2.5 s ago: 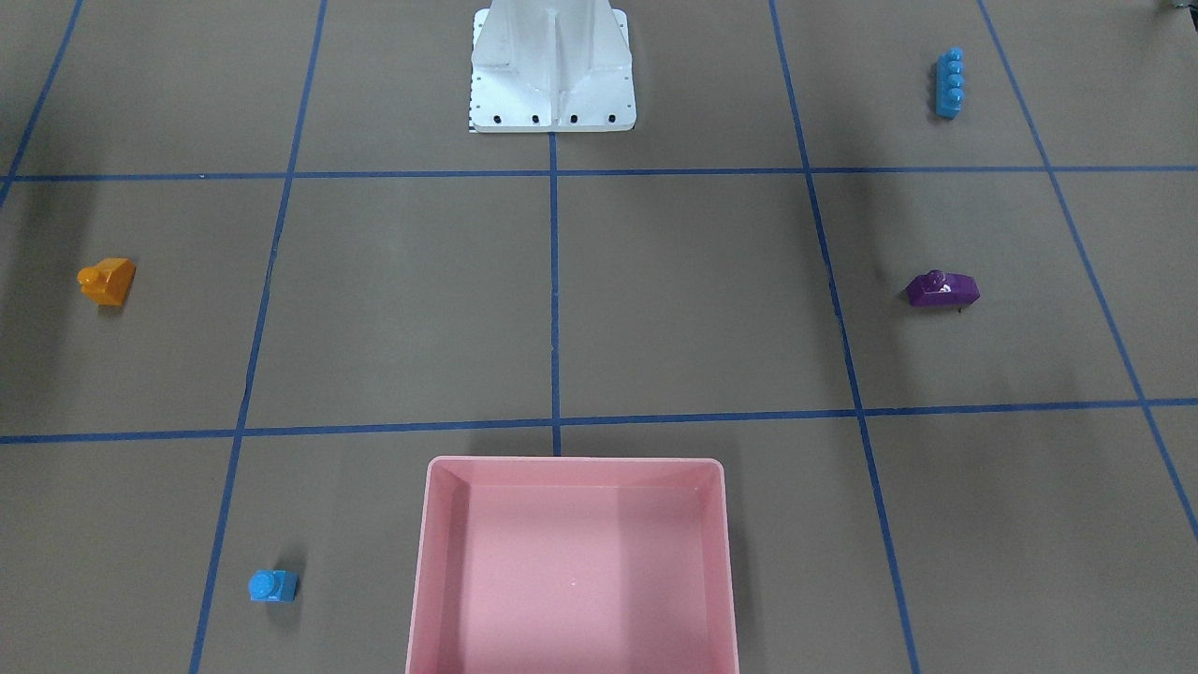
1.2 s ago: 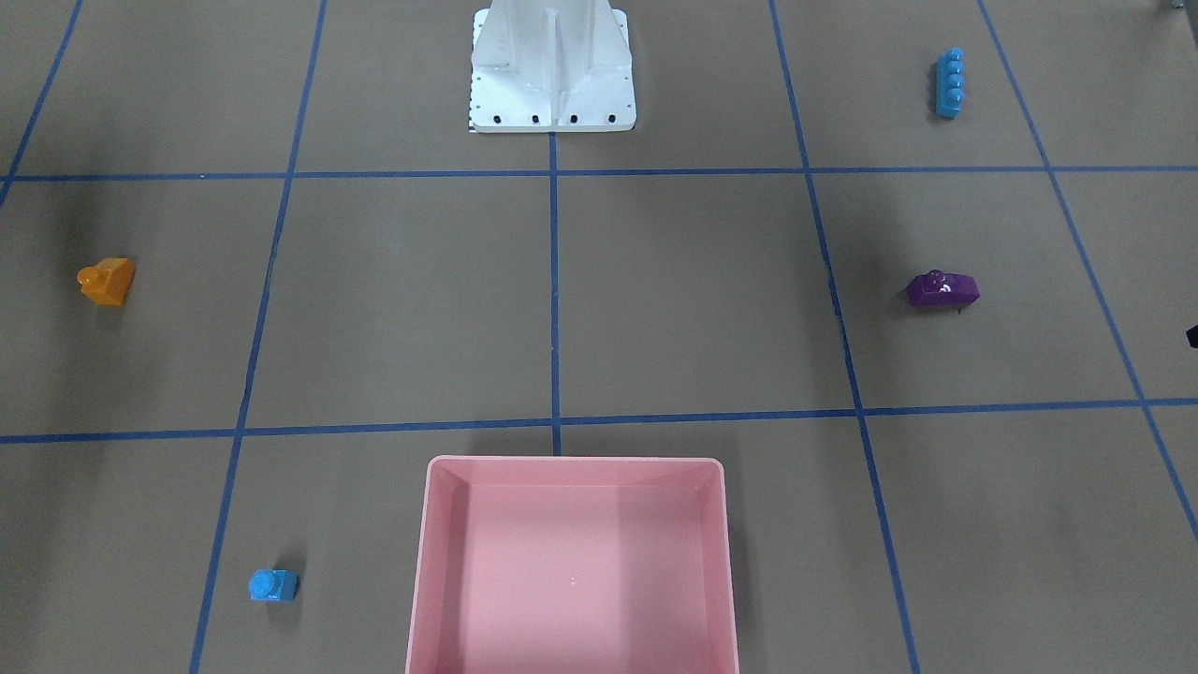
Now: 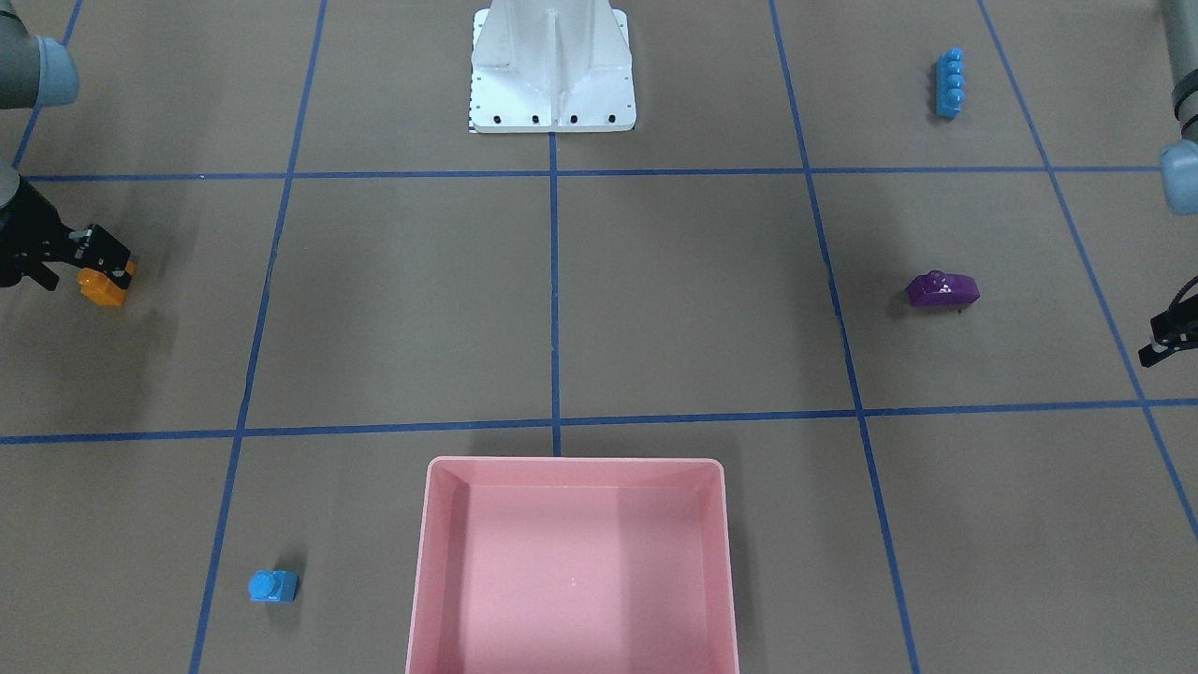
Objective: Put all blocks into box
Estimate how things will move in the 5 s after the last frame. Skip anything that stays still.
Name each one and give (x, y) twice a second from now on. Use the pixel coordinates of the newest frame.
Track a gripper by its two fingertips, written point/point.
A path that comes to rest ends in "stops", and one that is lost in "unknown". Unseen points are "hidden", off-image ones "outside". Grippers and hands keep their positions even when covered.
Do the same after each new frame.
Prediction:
orange block: (107, 283) (109, 283) (143, 329) (194, 401) (280, 467) (410, 525) (474, 551) stops
robot's left gripper: outside/(1145, 362) outside/(1144, 362) outside/(1132, 363) outside/(1125, 363) (1184, 385)/(1111, 365) (1178, 385)/(1106, 365) (1164, 390)/(1093, 367) (1073, 389)/(1007, 358) (983, 332)/(926, 294) (979, 306)/(934, 261) (964, 311)/(925, 266)
robot's right gripper: (127, 286)/(60, 288) (131, 290)/(84, 292) (137, 310)/(113, 312) (175, 392)/(148, 392) (310, 518)/(279, 514) (453, 567)/(420, 560) (508, 544)/(445, 529) (521, 541)/(437, 523) (433, 538)/(345, 522) (404, 534)/(315, 519) (402, 534)/(313, 520)

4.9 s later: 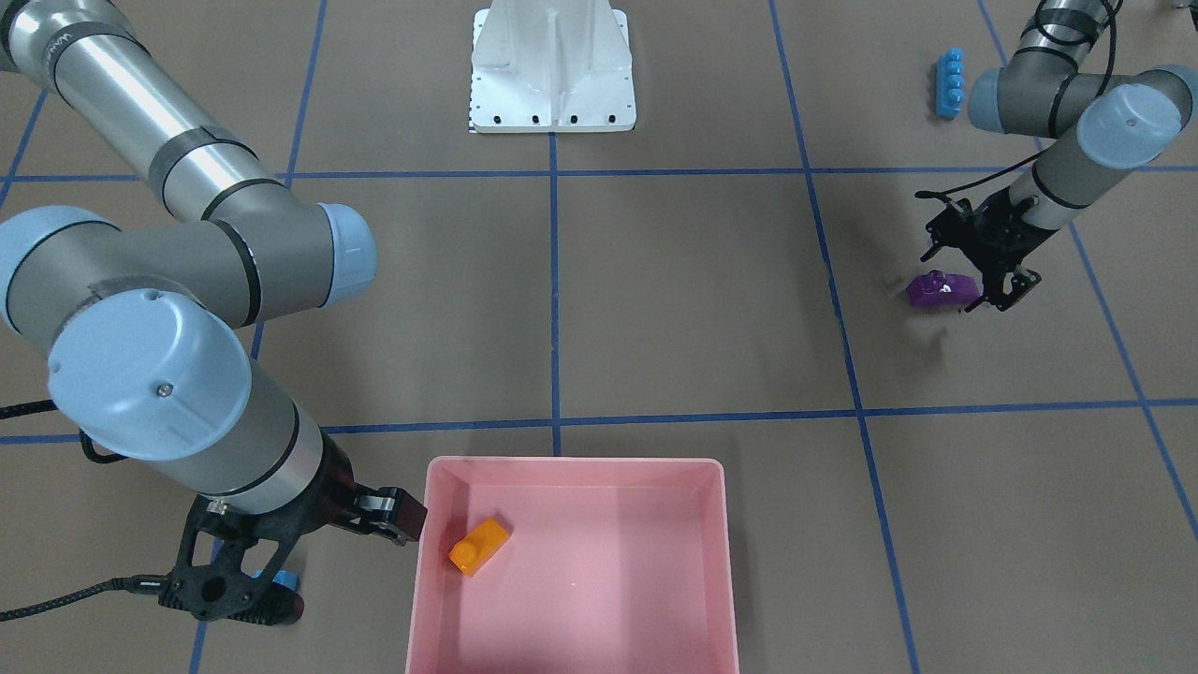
purple block: (942, 290) (924, 293) (907, 296) (846, 349) (747, 445) (705, 530) (694, 572) (678, 581) stops
small blue block: (273, 586) (273, 586) (273, 586) (273, 586) (273, 586) (273, 586) hidden hidden hidden (268, 605) (311, 615)
robot's left gripper: (966, 309)/(927, 263) (948, 307)/(930, 285) (931, 299)/(913, 284) (846, 322)/(823, 313) (735, 420)/(709, 416) (703, 530)/(671, 535) (704, 561)/(669, 566) (702, 549)/(637, 549) (712, 546)/(625, 543) (714, 544)/(628, 541) (737, 529)/(654, 516)
robot's right gripper: (402, 534)/(313, 520) (405, 534)/(316, 520) (407, 535)/(317, 521) (395, 539)/(305, 525) (341, 557)/(249, 548) (280, 601)/(188, 599) (275, 610)/(189, 610) (288, 601)/(203, 601) (310, 586)/(231, 584) (290, 589)/(260, 587) (302, 640)/(270, 632)

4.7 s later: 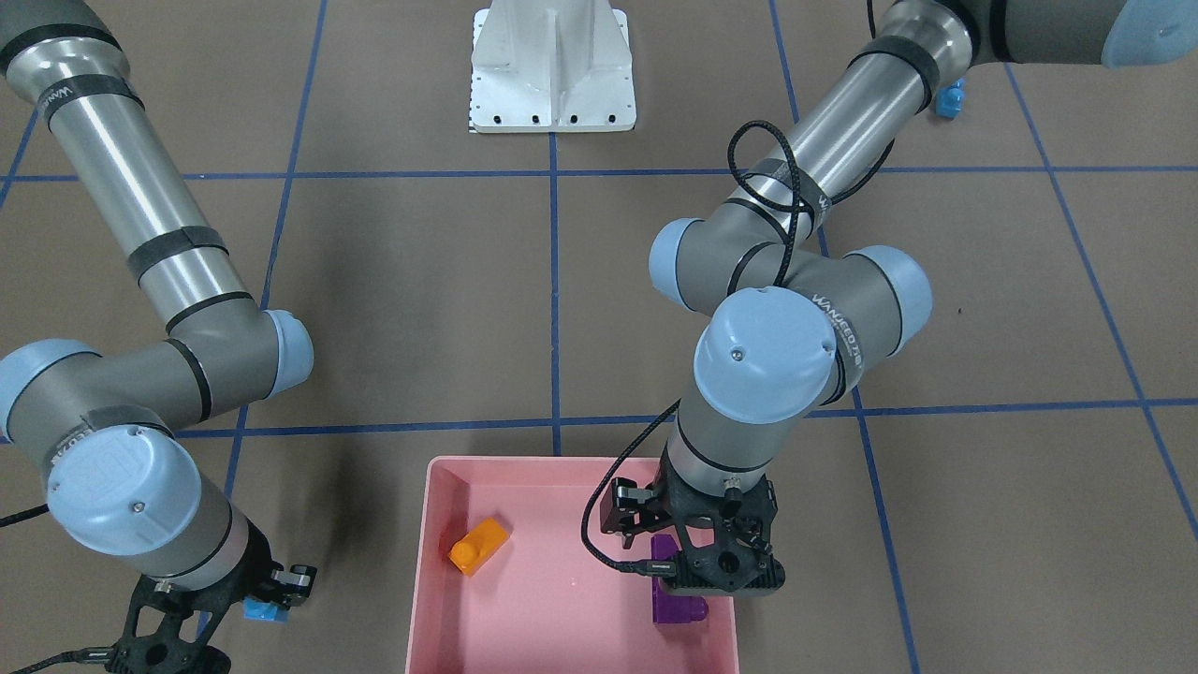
small blue block: (268, 605) (330, 619) (392, 633) (452, 631) (504, 581) (524, 562) stops
robot's left gripper: (715, 540)/(630, 537) (750, 527)/(668, 511) (757, 525)/(675, 507) (756, 524)/(674, 507) (774, 506)/(694, 489) (893, 419)/(822, 398) (1013, 272)/(948, 251) (1083, 156)/(1024, 139) (1094, 97)/(1039, 79) (1040, 95)/(989, 77) (1011, 111)/(962, 93)
robot's right gripper: (287, 603)/(257, 600) (329, 649)/(297, 639) (437, 650)/(404, 640) (460, 646)/(412, 632) (461, 652)/(371, 627) (329, 570)/(231, 556) (143, 412)/(49, 414) (57, 272)/outside (52, 251)/outside stops

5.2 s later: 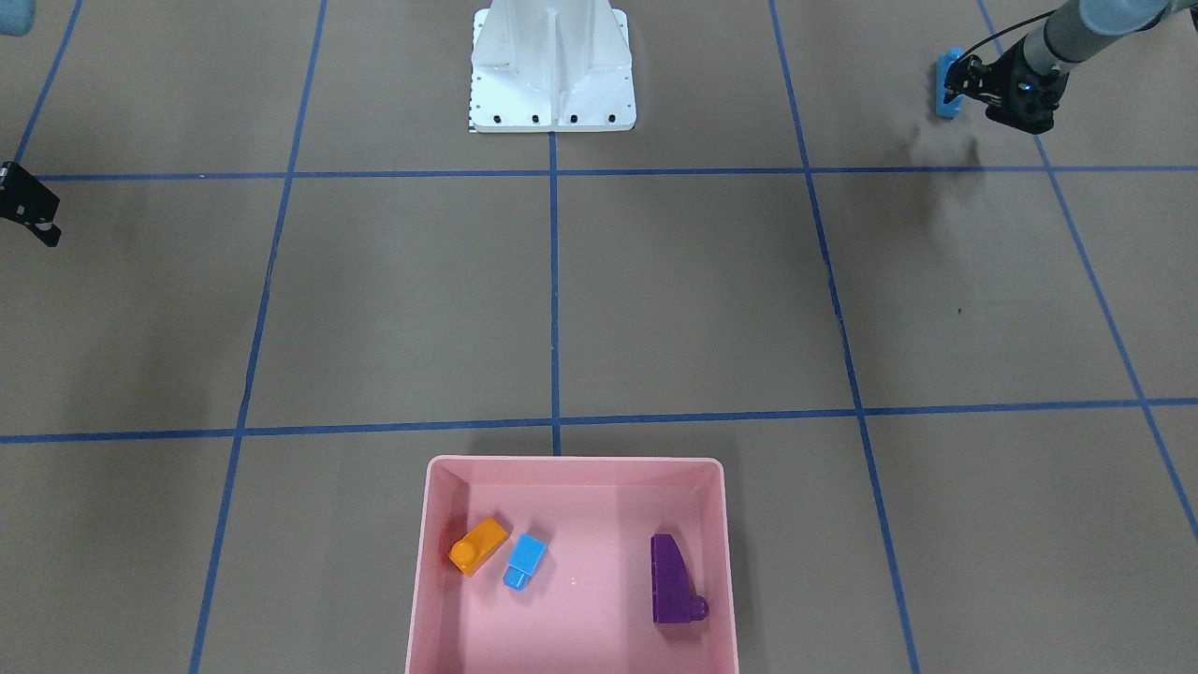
long blue block: (951, 82) (953, 83) (954, 84) (956, 84) (935, 102) (888, 142) (840, 181) (769, 254) (680, 375) (613, 505) (575, 565)
robot's left gripper: (997, 119)/(948, 102) (984, 119)/(941, 103) (971, 115)/(944, 106) (968, 116)/(943, 107) (955, 112)/(936, 105) (928, 123)/(909, 116) (875, 195)/(854, 189) (805, 277)/(779, 274) (695, 429)/(662, 433) (648, 543)/(613, 553) (643, 549)/(593, 564)
robot's right gripper: (56, 243)/outside (59, 244)/outside (61, 244)/outside (64, 244)/outside (68, 246)/outside (71, 254)/outside (71, 257)/outside (71, 264)/outside (69, 266)/outside (50, 245)/outside (3, 207)/outside

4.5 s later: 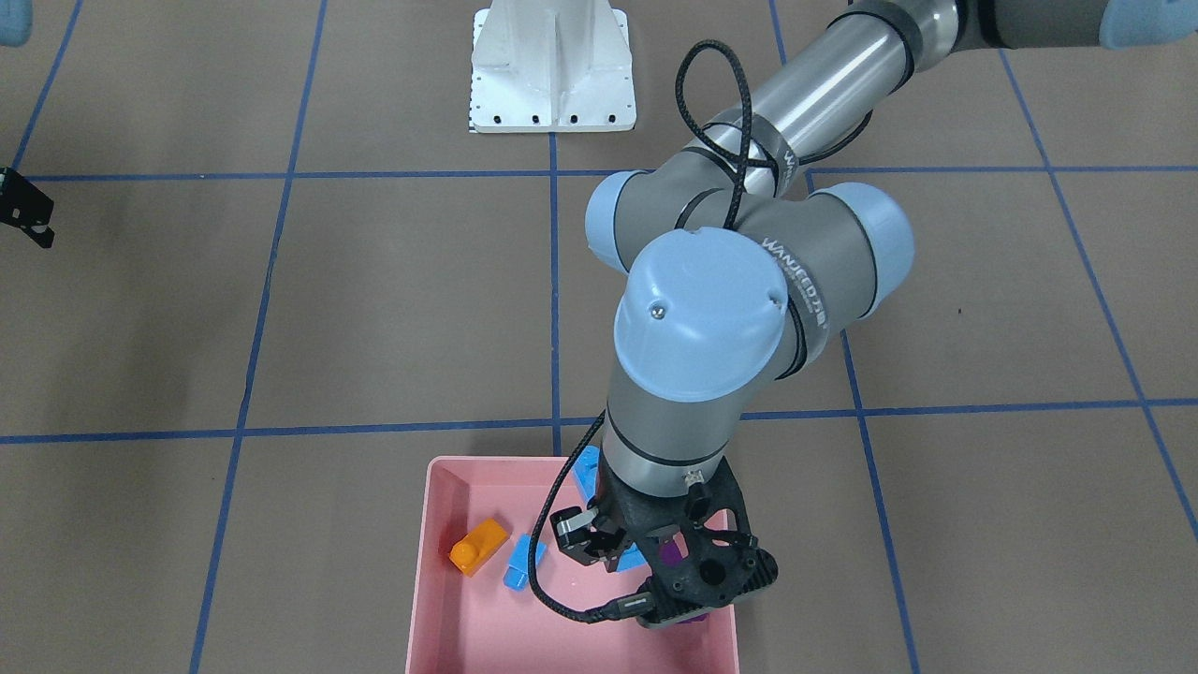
long blue block: (610, 509) (574, 567) (541, 620) stops
robot's left gripper: (647, 544)/(613, 554) (643, 548)/(592, 564) (648, 526)/(559, 545) (721, 501)/(639, 494) (855, 476)/(777, 455) (890, 456)/(813, 433) (887, 453)/(810, 428) (884, 452)/(807, 428) (884, 452)/(807, 427) (885, 447)/(807, 423) (915, 430)/(834, 409)
robot's right gripper: (48, 244)/outside (1, 206)/outside outside outside outside outside outside outside outside outside outside

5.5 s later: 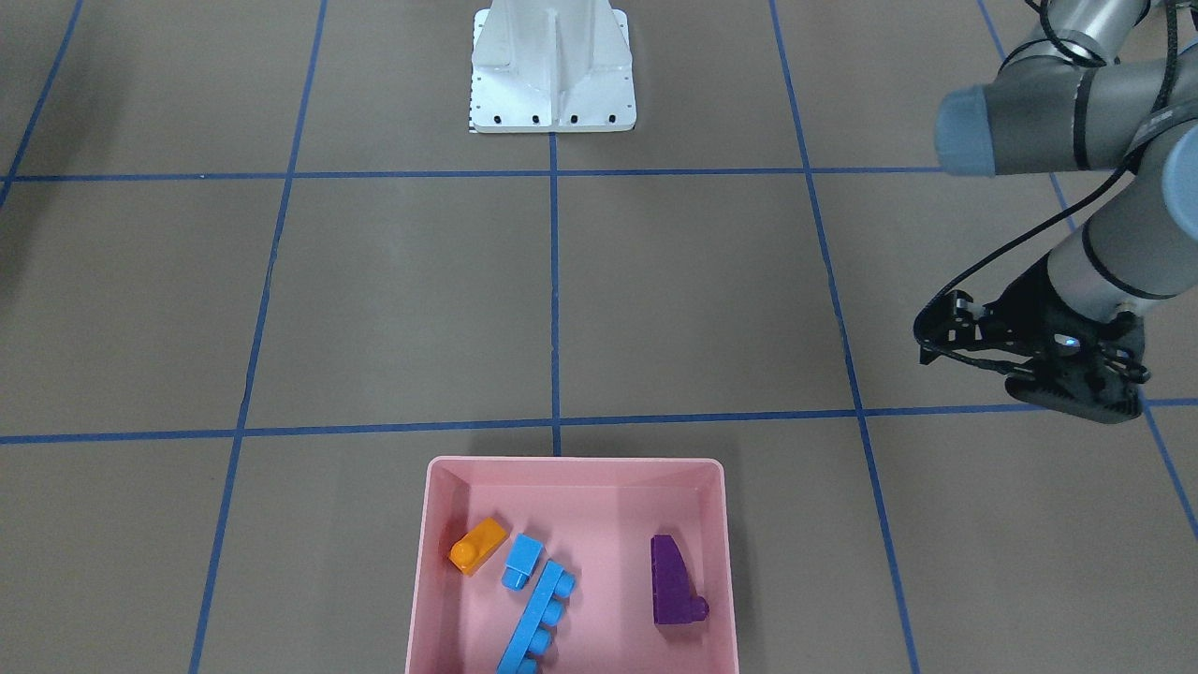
green block: hidden hidden hidden hidden (468, 578) (500, 562) (552, 534) (595, 511) stops
robot's left gripper: (1005, 382)/(920, 359) (1106, 359)/(1022, 341) (1174, 355)/(1087, 341) (1180, 355)/(1092, 341) (1180, 355)/(1093, 342) (1180, 355)/(1093, 342) (1181, 343)/(1096, 332) outside/(1126, 298) outside outside outside
robot's right gripper: outside outside outside (245, 486)/(209, 485) (434, 564)/(399, 561) (534, 569)/(502, 562) (593, 561)/(514, 542) (569, 573)/(477, 552) (385, 575)/(283, 565) (101, 541)/outside outside

